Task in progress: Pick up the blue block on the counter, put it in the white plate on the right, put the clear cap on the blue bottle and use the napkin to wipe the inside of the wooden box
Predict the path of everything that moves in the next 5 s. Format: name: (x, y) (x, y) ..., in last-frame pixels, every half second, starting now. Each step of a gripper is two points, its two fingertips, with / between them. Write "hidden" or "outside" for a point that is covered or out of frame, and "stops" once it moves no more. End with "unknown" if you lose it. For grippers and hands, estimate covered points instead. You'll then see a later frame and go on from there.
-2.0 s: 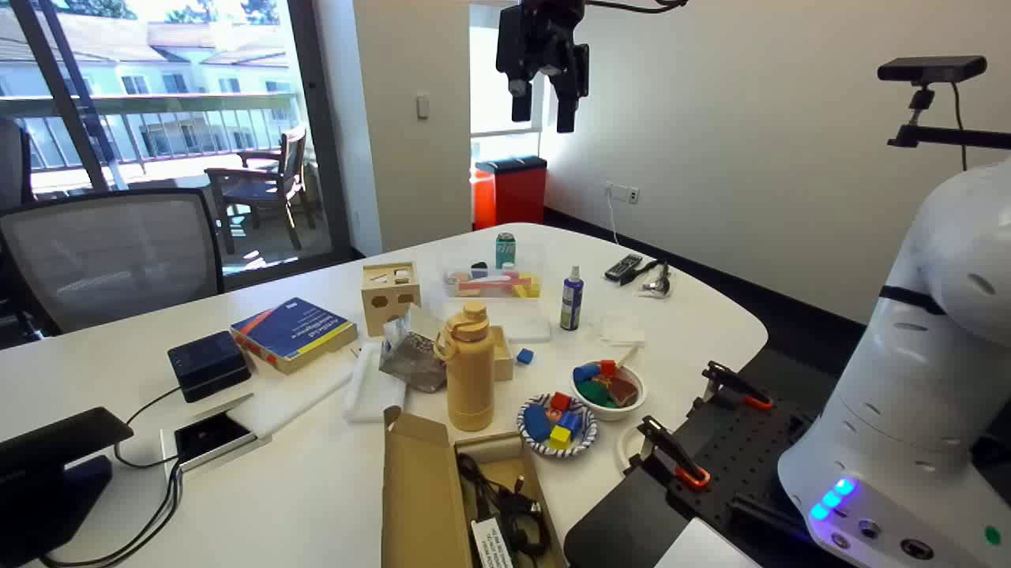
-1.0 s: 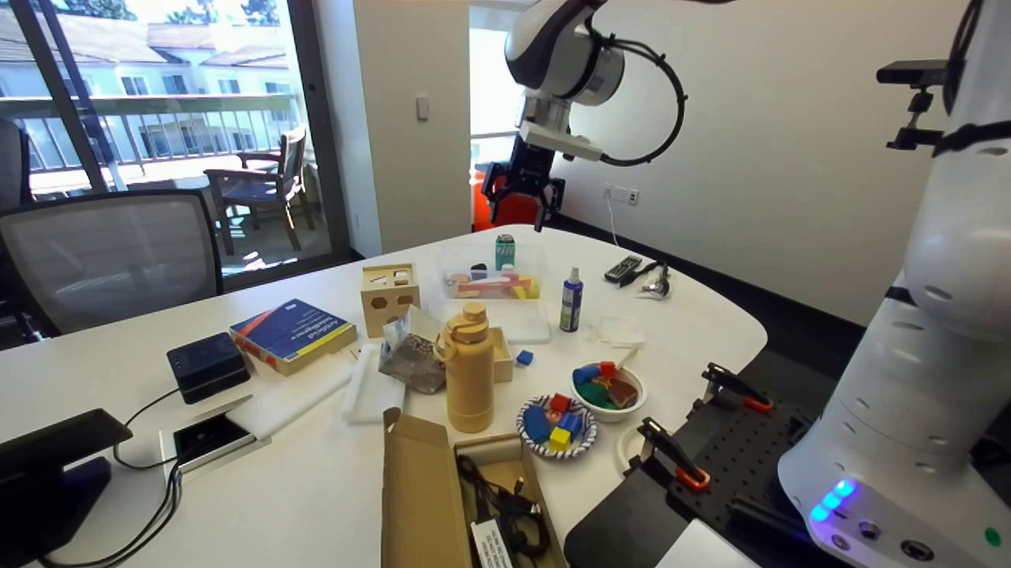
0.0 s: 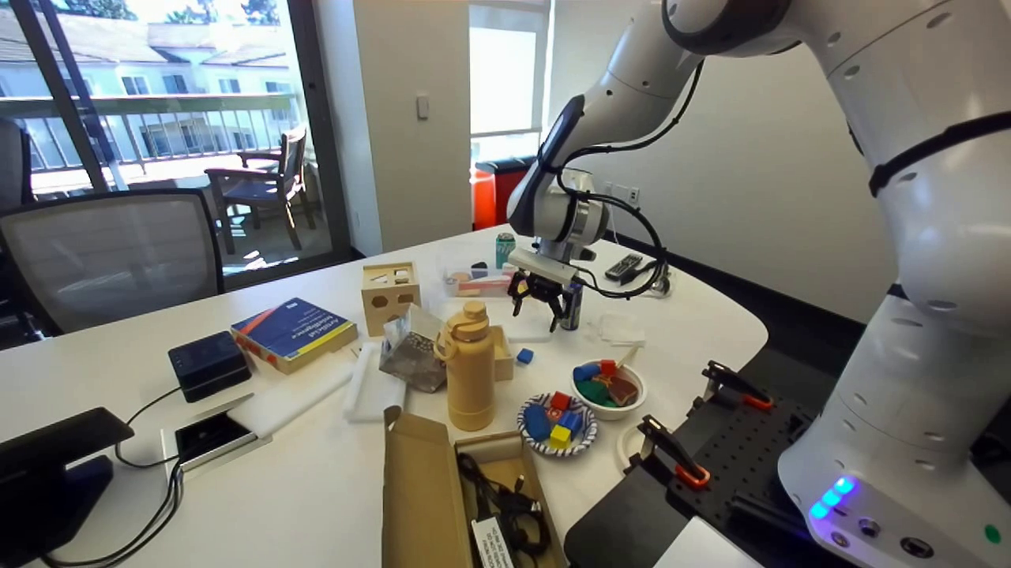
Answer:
small blue block: (525, 357) (525, 357) (525, 357) (525, 357) (526, 358) (528, 354) (552, 359) (583, 366) (607, 373) (613, 379) (618, 386)
gripper: (552, 330)/(518, 316) (548, 347)/(518, 332) (542, 355)/(514, 340) (543, 368)/(518, 355) (532, 363)/(522, 357) (533, 361)/(523, 355) (556, 365)/(546, 358) (594, 381)/(584, 372) (604, 378)/(595, 368) (612, 379)/(603, 369) (586, 368)/(564, 343)

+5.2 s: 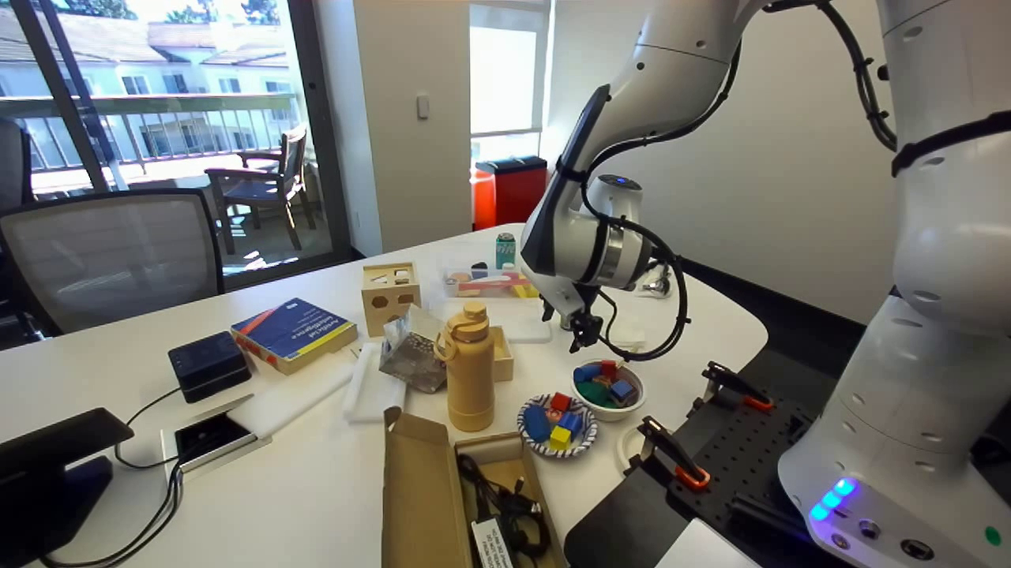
gripper: (575, 349)/(549, 321) (605, 300)/(577, 275) (602, 274)/(573, 252) (621, 303)/(590, 284) (619, 306)/(587, 290) (615, 321)/(584, 307) (617, 328)/(586, 314) (617, 336)/(586, 322) (613, 337)/(585, 324) (603, 336)/(592, 331) (608, 330)/(600, 326)

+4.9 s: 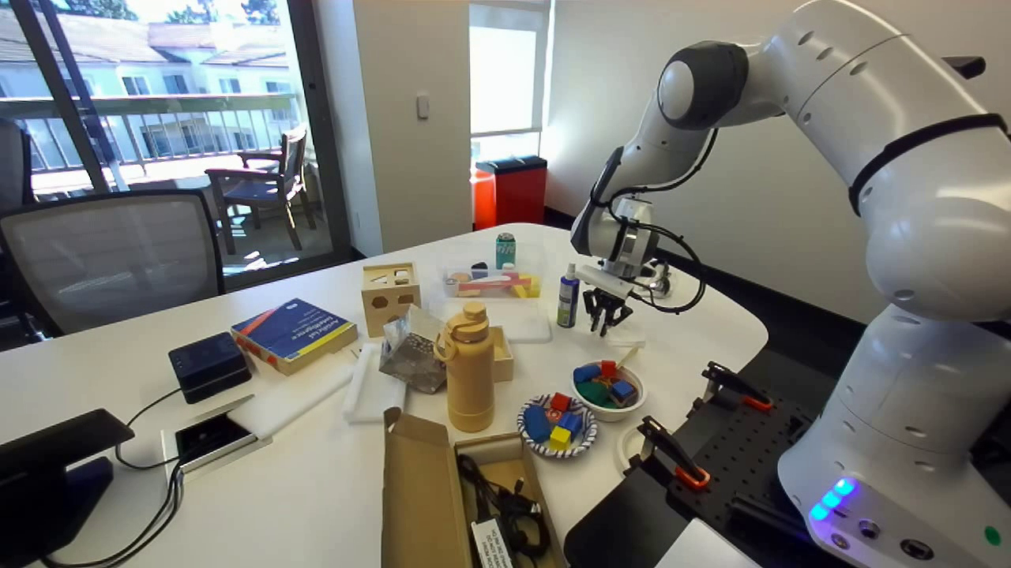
clear cap: (599, 331) (610, 292) (608, 254) (590, 251) (579, 250) (576, 256) (573, 259) stops
gripper: (604, 334)/(596, 331) (617, 296)/(609, 292) (614, 258)/(606, 254) (595, 255)/(586, 251) (586, 252)/(577, 248) (582, 258)/(574, 254) (579, 261)/(570, 258) (577, 263)/(569, 260) (584, 265)/(562, 256) (615, 260)/(584, 247) (649, 282)/(620, 268)

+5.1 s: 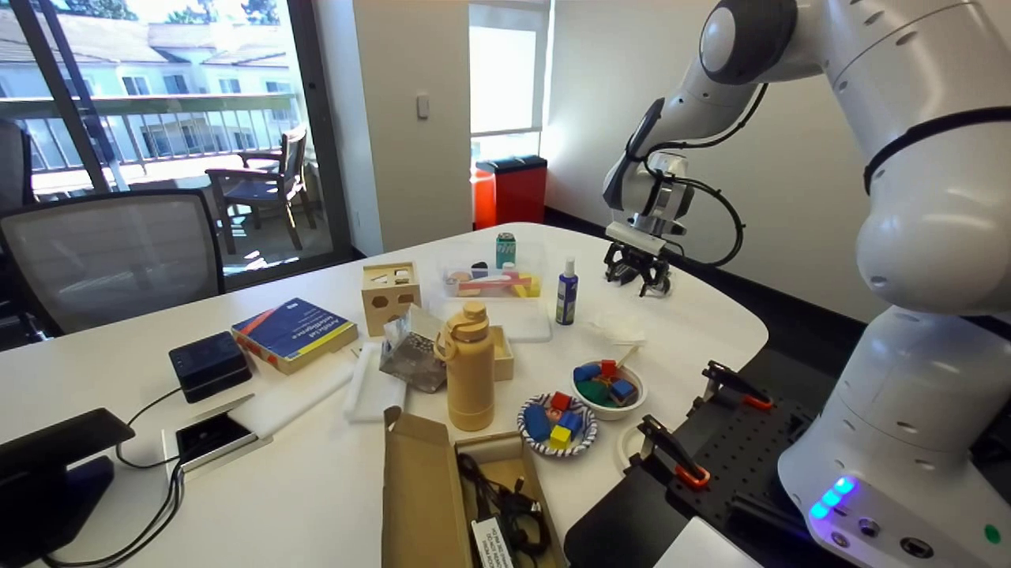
white napkin: (621, 328) (621, 328) (619, 330) (616, 331) (610, 333) (566, 322) (525, 310) (506, 309) (490, 318) (482, 339) (487, 343)
gripper: (643, 295)/(614, 281) (627, 318)/(598, 306) (635, 337)/(609, 326) (626, 332)/(616, 327) (618, 326)/(617, 326) (574, 315)/(573, 315) (527, 296)/(526, 295) (511, 300)/(510, 299) (490, 316)/(489, 316) (478, 344)/(477, 344) (489, 345)/(488, 345)

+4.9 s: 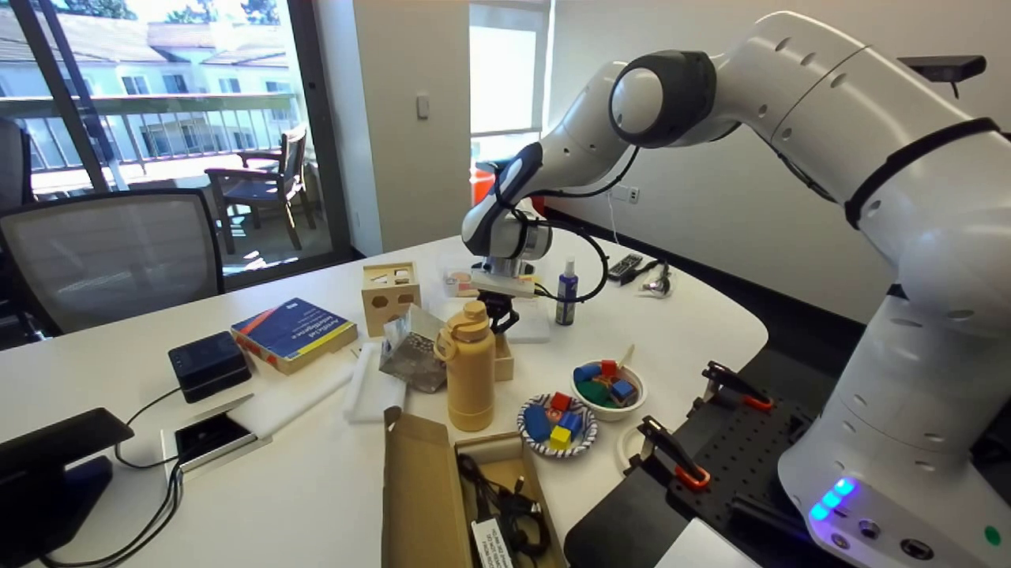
white napkin: (487, 342) (487, 344) hidden hidden hidden hidden hidden hidden hidden (496, 348) (511, 336)
gripper: (487, 347)/(486, 347) (481, 345)/(480, 345) (469, 353)/(468, 353) (488, 353)/(487, 353) (482, 346)/(481, 346) (484, 358)/(483, 357) (487, 350)/(486, 350) (474, 352)/(473, 352) (488, 356)/(487, 356) (490, 351)/(490, 351) (509, 332)/(508, 332)

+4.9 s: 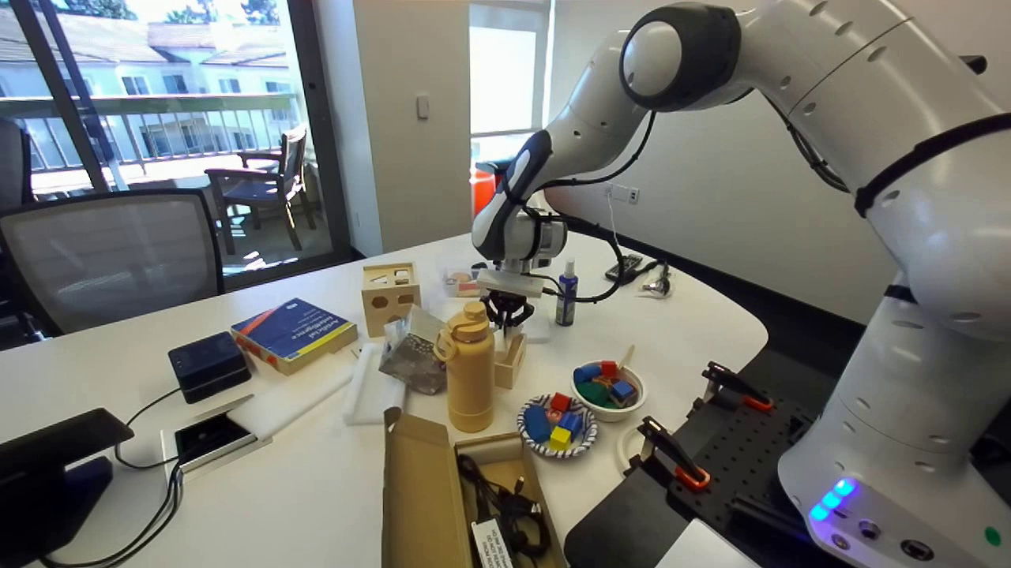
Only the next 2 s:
white napkin: (501, 339) (538, 327) (563, 322) (588, 318) (610, 314)
gripper: (502, 339)/(501, 339) (540, 321)/(539, 321) (604, 316)/(604, 316) (639, 303)/(638, 302) (613, 313)/(609, 309)

